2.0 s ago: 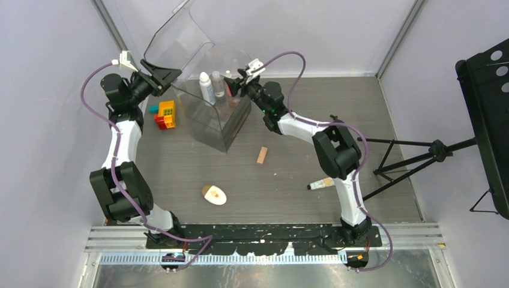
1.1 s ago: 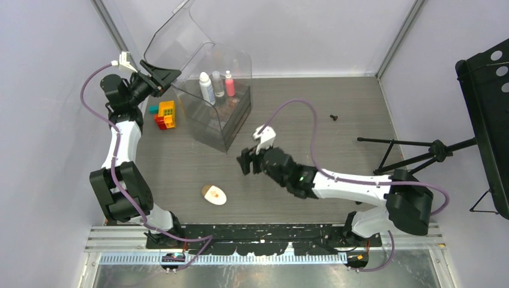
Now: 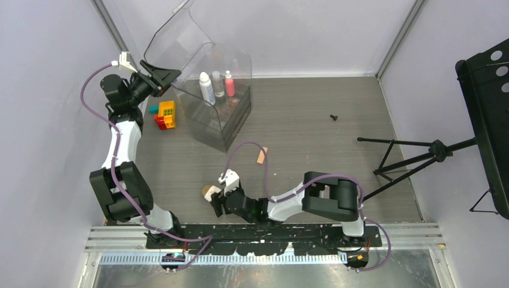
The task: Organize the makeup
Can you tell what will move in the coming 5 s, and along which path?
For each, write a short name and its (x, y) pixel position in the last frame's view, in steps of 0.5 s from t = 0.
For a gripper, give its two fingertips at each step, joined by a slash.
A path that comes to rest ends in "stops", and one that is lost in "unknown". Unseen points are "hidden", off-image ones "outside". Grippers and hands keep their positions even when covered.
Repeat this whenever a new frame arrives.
white oval bottle with tan cap: (214, 195) (214, 192) (214, 186) (215, 185) hidden hidden hidden hidden hidden (251, 196) (251, 195)
robot's right gripper: (211, 201)/(225, 191) (212, 198)/(224, 191) (218, 195)/(225, 191) (224, 190)/(241, 183) (201, 174)/(220, 169) (209, 177)/(228, 171) (233, 179)/(252, 175) (245, 180)/(265, 170) (246, 184)/(261, 171) (244, 190)/(258, 181) (247, 195)/(259, 187)

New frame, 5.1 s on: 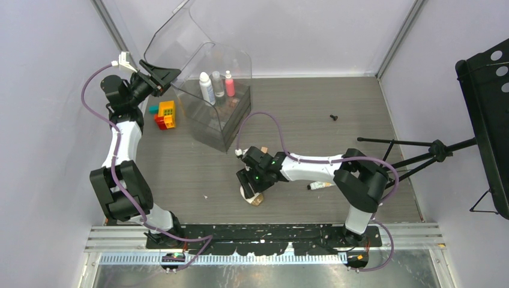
robot's right gripper: (247, 196)/(258, 190) (244, 194)/(251, 190) (245, 191)/(250, 188) (253, 186)/(257, 183) (252, 191)/(254, 189) (250, 191)/(259, 183) (251, 196)/(255, 183) (248, 197)/(246, 181) (251, 199)/(247, 183) stops

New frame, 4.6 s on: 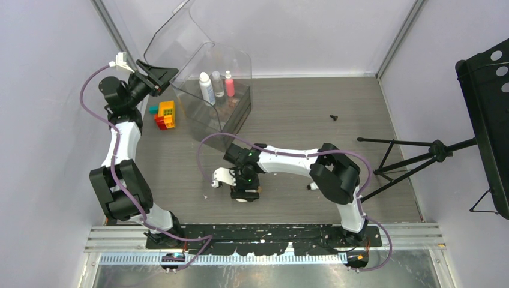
white oval bottle with tan cap: (248, 195) (251, 195) (254, 196) (261, 197) (267, 199) stops
robot's left gripper: (173, 77)/(176, 69) (173, 76)/(176, 69) (173, 76)/(176, 69) (173, 76)/(176, 69) (173, 76)/(176, 69) (173, 77)/(176, 69) (173, 77)/(176, 69) (172, 79)/(177, 69) (166, 75)/(177, 68) (154, 95)/(172, 86) (176, 123)/(197, 118)
robot's right gripper: (250, 200)/(248, 185) (247, 201)/(248, 185) (251, 200)/(258, 185) (262, 203)/(277, 195) (262, 205)/(280, 197) (260, 196)/(278, 190) (262, 196)/(281, 193) (263, 190)/(282, 187) (265, 191)/(284, 189) (266, 190)/(285, 187) (267, 187)/(286, 184)

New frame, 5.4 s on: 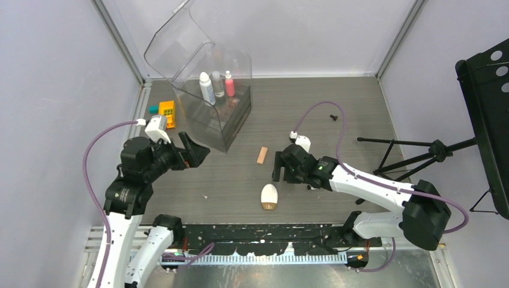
robot's left gripper: (189, 150)/(209, 148) (231, 167)/(253, 176) (277, 170)/(294, 184) (301, 176)/(314, 194) (258, 167)/(279, 180) (241, 192)/(257, 198) (255, 192)/(267, 195) (261, 194)/(268, 196) (267, 190)/(267, 190) (263, 190)/(264, 191) (247, 196)/(255, 198)
robot's right gripper: (274, 175)/(294, 176) (290, 168)/(310, 174) (340, 153)/(357, 167) (347, 155)/(363, 169) (319, 162)/(337, 172) (286, 186)/(297, 191) (276, 194)/(287, 197) (269, 191)/(278, 194) stops

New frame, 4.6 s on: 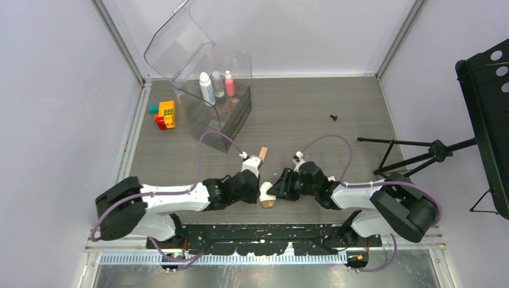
white oval bottle with tan cap: (268, 195) (268, 195) (270, 193) (273, 191) (282, 171) (276, 154) (274, 155) (276, 157) (277, 161) (280, 170) (281, 174)
robot's left gripper: (258, 191)/(260, 192) (246, 197)/(255, 199) (256, 196)/(260, 196) (264, 194)/(266, 194) (252, 176)/(266, 181) (265, 163)/(274, 177) (272, 160)/(278, 175) (281, 168)/(283, 173) (280, 168)/(282, 174) (282, 180)/(283, 185) (283, 184)/(283, 189)
robot's right gripper: (268, 192)/(274, 195) (268, 192)/(274, 195) (268, 192)/(274, 195) (269, 192)/(273, 194) (277, 174)/(281, 174) (271, 156)/(273, 154) (270, 159)/(270, 154) (271, 161)/(271, 156) (274, 165)/(274, 155) (280, 166)/(281, 153) (282, 171)/(283, 164)

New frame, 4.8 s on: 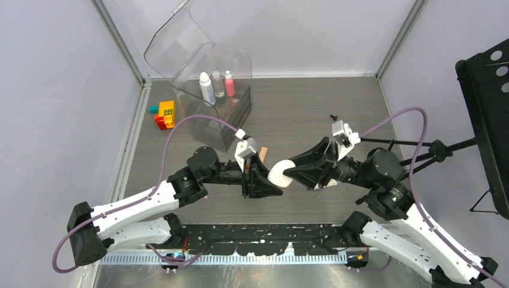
white oval bottle with tan cap: (281, 174) (281, 174) (281, 174) (274, 160) (253, 129) (234, 97) (224, 94) stops
robot's left gripper: (282, 184)/(283, 189) (283, 184)/(283, 190) (283, 184)/(283, 190) (261, 162)/(270, 186) (194, 144)/(219, 157) (173, 148)/(200, 159) (174, 152)/(200, 163) (170, 154)/(197, 165) stops
robot's right gripper: (282, 170)/(284, 160) (281, 172)/(282, 165) (282, 171)/(283, 165) (282, 159)/(284, 154) (253, 126)/(257, 122) (230, 92)/(234, 88) (221, 92)/(224, 89) stops

